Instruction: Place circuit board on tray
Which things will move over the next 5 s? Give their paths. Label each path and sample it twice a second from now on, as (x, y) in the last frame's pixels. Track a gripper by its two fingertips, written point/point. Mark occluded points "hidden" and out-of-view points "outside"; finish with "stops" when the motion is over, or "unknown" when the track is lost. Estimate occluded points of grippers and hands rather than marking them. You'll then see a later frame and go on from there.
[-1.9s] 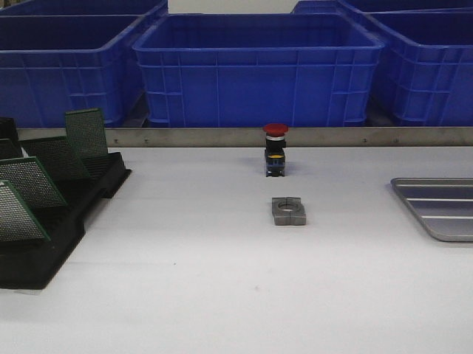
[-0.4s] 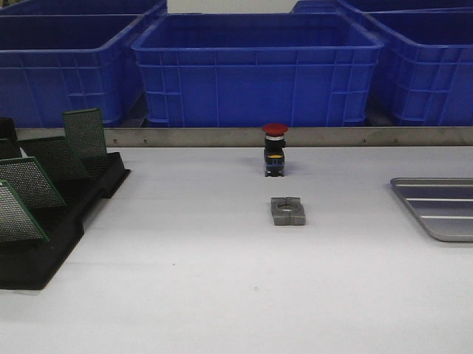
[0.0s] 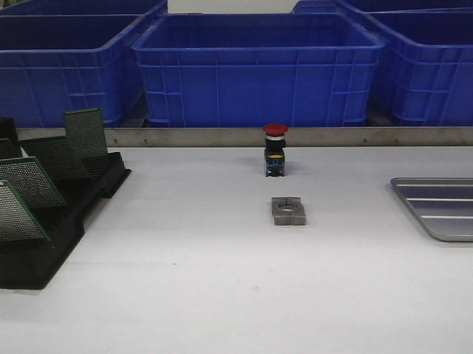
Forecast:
green perforated circuit board: (3, 157) (3, 157) (3, 157) (3, 157) (3, 157) (3, 157) (2, 136) hidden (78, 82) (179, 150) (182, 163)
robot's left gripper: outside outside outside outside (4, 148)/outside (8, 159)/(5, 173) outside outside (70, 79)/(70, 79) (176, 145)/(176, 145) (181, 157)/(181, 157)

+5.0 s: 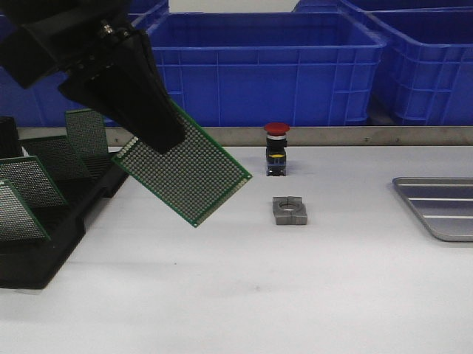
green perforated circuit board: (182, 163) (181, 164) (181, 164) (181, 164) (182, 164) (186, 161) (223, 154) (377, 133) (451, 136) (446, 184) (449, 207)
robot's left gripper: (181, 157)/(181, 157) (180, 158)/(180, 159) (180, 158)/(180, 159) (180, 158)/(180, 159) (180, 158)/(180, 159) (183, 153)/(183, 155) (183, 137)/(178, 170) (180, 138)/(173, 173) (180, 138)/(172, 173) (180, 138)/(172, 173) (162, 132)/(151, 170)
robot's right gripper: outside outside outside (304, 147)/(325, 129) (185, 165)/(210, 151) (190, 183)/(195, 180) (217, 170)/(218, 170) (392, 142)/(393, 142) (453, 151)/(454, 151) (451, 185)/(462, 187) (442, 151)/outside

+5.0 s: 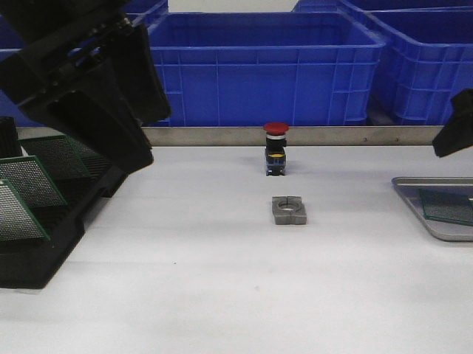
green perforated circuit board: (55, 159) (55, 159) (55, 159) (61, 146) (73, 126) (84, 105) (144, 110) (193, 128) (202, 134) (205, 133) (321, 112)
robot's left gripper: (162, 132)/(151, 170) (44, 103)/(37, 141) (57, 93)/(59, 128) (72, 134)/(70, 169) (70, 151)/(70, 153) (61, 92)/(61, 93) (170, 96)/(170, 96) (207, 110)/(207, 111) (217, 113)/(217, 114) (216, 103)/(218, 123) (183, 49)/(188, 75)
robot's right gripper: (442, 151)/outside (444, 95)/outside (442, 94)/outside (442, 94)/outside (442, 94)/outside (437, 94)/outside (391, 102)/(419, 100) (266, 144)/(281, 114) (223, 168)/(245, 143) (231, 158)/(231, 157) (320, 133)/(320, 133)

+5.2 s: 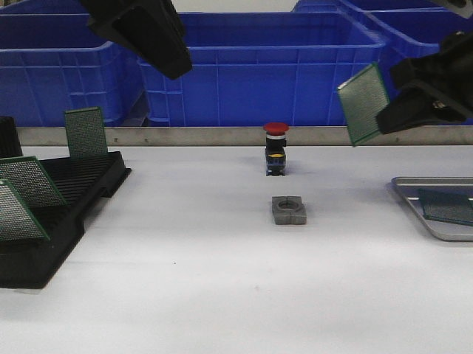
green perforated circuit board: (367, 104) (432, 160) (433, 198) stops
robot's left gripper: (182, 50)/(188, 75) (182, 50)/(187, 76) (181, 43)/(188, 66) outside outside outside outside outside outside outside outside
robot's right gripper: (376, 129)/(376, 129) (446, 183)/(446, 183) (438, 177)/(468, 183) (464, 52)/(464, 52) outside outside outside outside stops

